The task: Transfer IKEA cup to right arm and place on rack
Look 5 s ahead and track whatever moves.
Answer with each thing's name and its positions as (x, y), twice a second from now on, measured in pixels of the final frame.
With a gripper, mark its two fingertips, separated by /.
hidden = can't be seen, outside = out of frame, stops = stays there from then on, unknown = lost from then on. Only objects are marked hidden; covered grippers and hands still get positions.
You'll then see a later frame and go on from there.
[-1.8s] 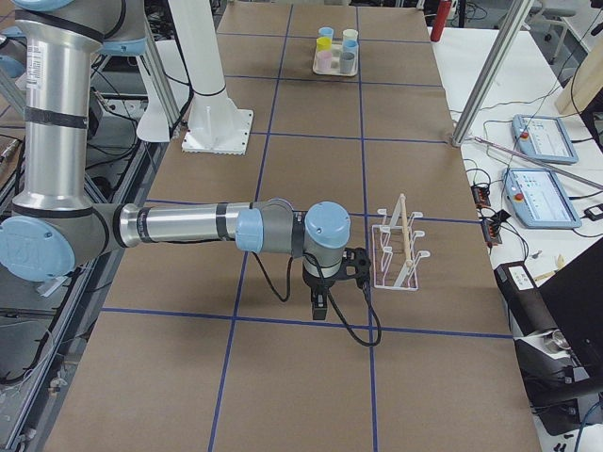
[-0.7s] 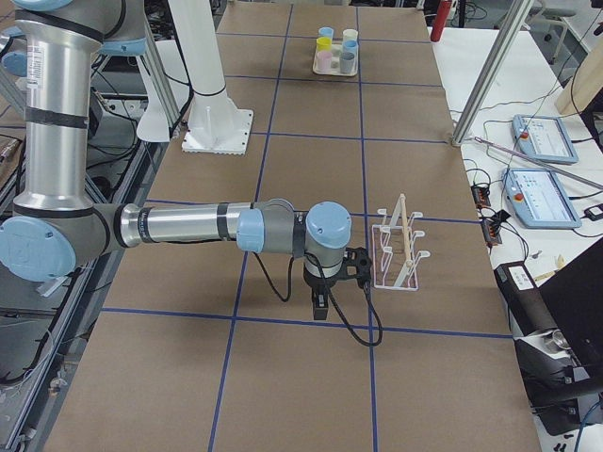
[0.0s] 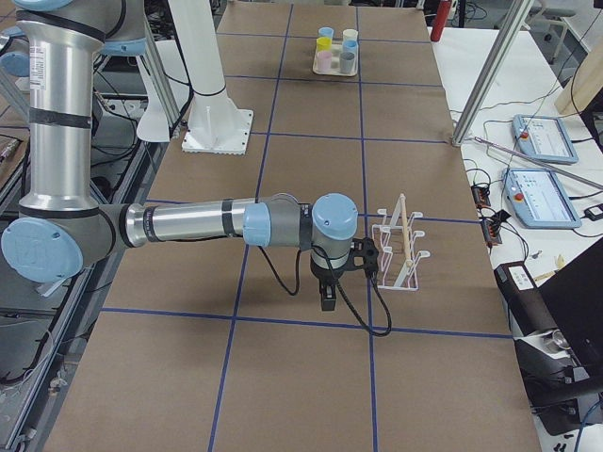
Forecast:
white cup: (351, 37) (351, 37) (351, 37) (351, 37) (351, 37) (351, 37) (351, 37) (352, 33) (360, 20) (367, 8) hidden
robot's left gripper: outside outside outside (357, 7)/(352, 13) (354, 21)/(351, 27) (354, 23)/(351, 30) (353, 26)/(351, 32) (351, 32)/(349, 35) (351, 28)/(351, 29) outside outside
robot's right gripper: (322, 271)/(325, 304) (333, 252)/(338, 285) (360, 212)/(366, 242) (372, 188)/(377, 217) (371, 183)/(377, 212) (372, 181)/(377, 210) (372, 181)/(377, 210) (372, 181)/(377, 210) (374, 178)/(379, 207) (376, 168)/(383, 195) (384, 152)/(388, 178)

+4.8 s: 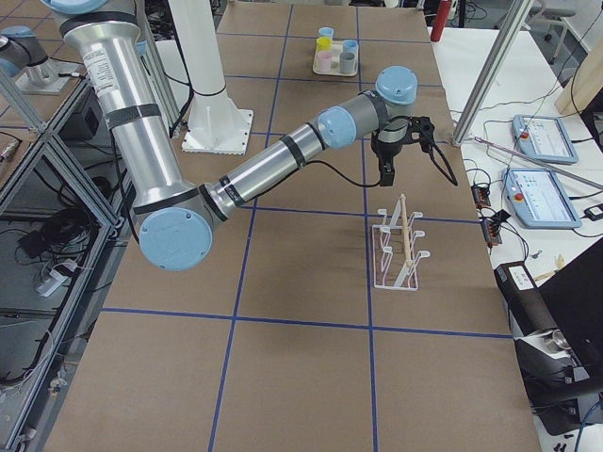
white cup: hidden hidden (399, 39) (396, 46) (392, 54) (388, 56) (384, 58) (381, 61) (377, 65) (374, 68) (371, 70)
robot's left gripper: outside (400, 8)/(400, 8) (396, 29)/(396, 29) (389, 53)/(390, 52) (386, 60)/(386, 60) (383, 59)/(384, 59) (376, 63)/(377, 62) (367, 69)/(368, 69) (362, 73)/(362, 73) stops
robot's right gripper: (380, 157)/(384, 184) (394, 132)/(396, 157) (396, 100)/(390, 126) (392, 81)/(383, 108) (386, 64)/(376, 91) (372, 57)/(362, 83) stops

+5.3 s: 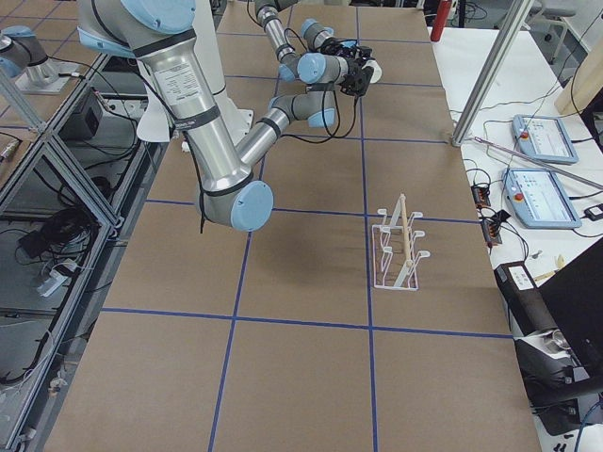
white cup: (370, 72) (369, 72) (368, 74) (368, 75) (373, 76) (390, 102) (409, 131) (425, 177) (436, 213) (439, 226) (443, 239)
robot's left gripper: (359, 73)/(359, 72) (358, 73)/(358, 72) (355, 75)/(356, 74) (353, 77)/(356, 74) (346, 83)/(361, 66) (345, 83)/(361, 62) (353, 88)/(364, 67) (356, 95)/(365, 79) stops
robot's right gripper: (373, 60)/(363, 85) (373, 62)/(363, 87) (374, 63)/(363, 88) (373, 67)/(366, 85) (379, 67)/(370, 86) (396, 83)/(388, 103) (414, 122)/(410, 143) (432, 173)/(433, 192) (450, 213)/(454, 231) (458, 232)/(464, 250) (456, 234)/(462, 251)

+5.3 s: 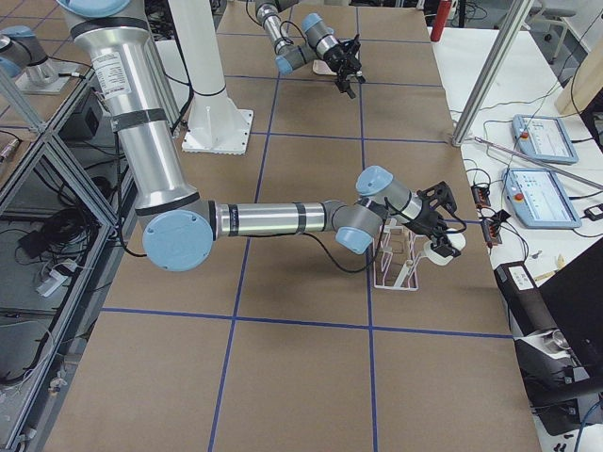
white cup: (445, 247) (439, 249) (433, 252) (428, 255) (423, 258) stops
robot's left gripper: (355, 96)/(363, 82) (354, 97)/(363, 83) (353, 98)/(362, 84) (353, 98)/(362, 84) (353, 97)/(362, 83) (350, 83)/(357, 73) (349, 57)/(351, 54) (358, 33)/(355, 36) (369, 19)/(362, 26) (369, 21)/(362, 29) (366, 29)/(359, 37)
robot's right gripper: (452, 236)/(458, 254) (443, 237)/(449, 255) (439, 242)/(445, 260) (435, 243)/(444, 265) (435, 235)/(444, 259) (433, 195)/(438, 224) (417, 142)/(415, 173) (400, 108)/(394, 138) (387, 101)/(382, 129) (383, 97)/(378, 125) (382, 95)/(377, 123)

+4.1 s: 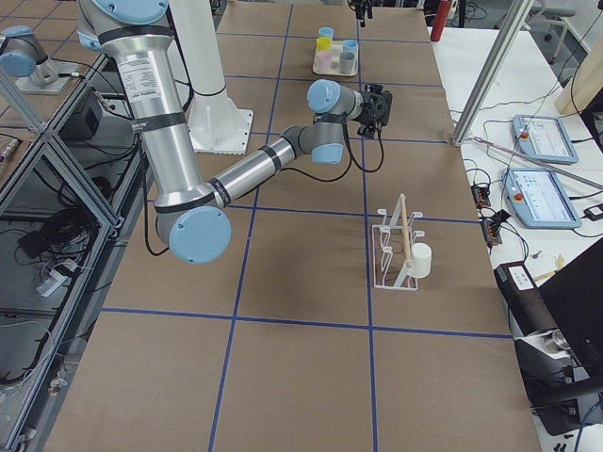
robot's left gripper: (370, 18)/(363, 26) (369, 22)/(362, 31) (365, 31)/(358, 39) (363, 33)/(355, 41) (361, 35)/(354, 43) (359, 38)/(352, 46) (357, 41)/(351, 47) stops

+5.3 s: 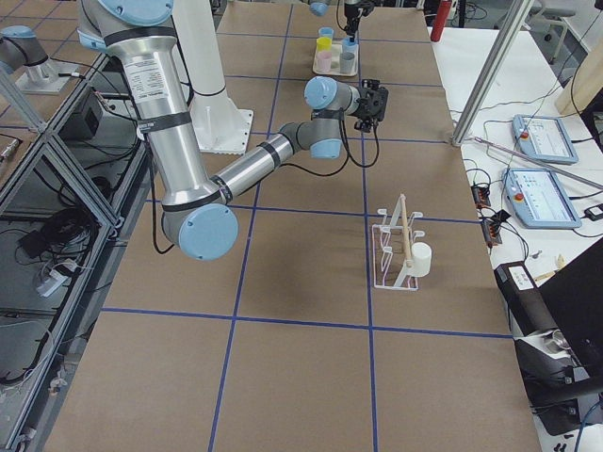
light blue cup: (350, 47) (366, 34) (382, 21) (393, 14) (393, 17) (388, 25) (383, 33) (378, 41) (373, 46) (369, 51) (365, 57)
robot's left gripper: (352, 41)/(352, 41) (359, 21)/(359, 22) (383, 9)/(383, 9) (392, 4)/(393, 4) (389, 16)/(389, 16) (384, 32)/(384, 32) (376, 43)/(376, 43) (369, 47)/(370, 46) (363, 52)/(364, 52) (358, 56)/(358, 56) (353, 60)/(353, 60)
robot's right gripper: (382, 95)/(376, 123) (382, 95)/(376, 123) (381, 95)/(376, 123) (381, 93)/(376, 121) (381, 88)/(374, 116) (382, 70)/(373, 98) (376, 48)/(367, 76) (368, 42)/(359, 69) stops

